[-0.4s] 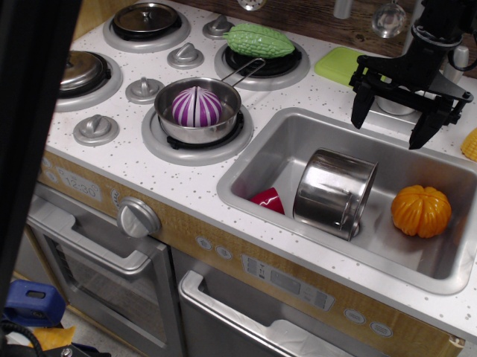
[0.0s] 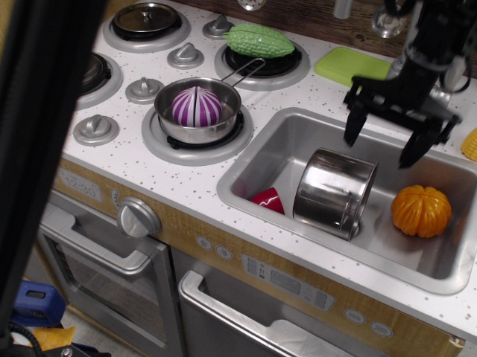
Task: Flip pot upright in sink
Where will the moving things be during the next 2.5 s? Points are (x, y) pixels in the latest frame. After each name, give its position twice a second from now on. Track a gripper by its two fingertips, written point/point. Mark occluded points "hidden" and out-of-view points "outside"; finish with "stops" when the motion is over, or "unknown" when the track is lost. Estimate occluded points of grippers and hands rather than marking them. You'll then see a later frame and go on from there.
steel pot: (335, 193) (335, 193) (335, 193) (335, 193) (331, 193) (320, 184)
black gripper: (349, 146)/(402, 167) (348, 147)/(397, 173) (347, 149)/(391, 178) (336, 155)/(378, 190) (324, 155)/(360, 187) (307, 146)/(334, 165)

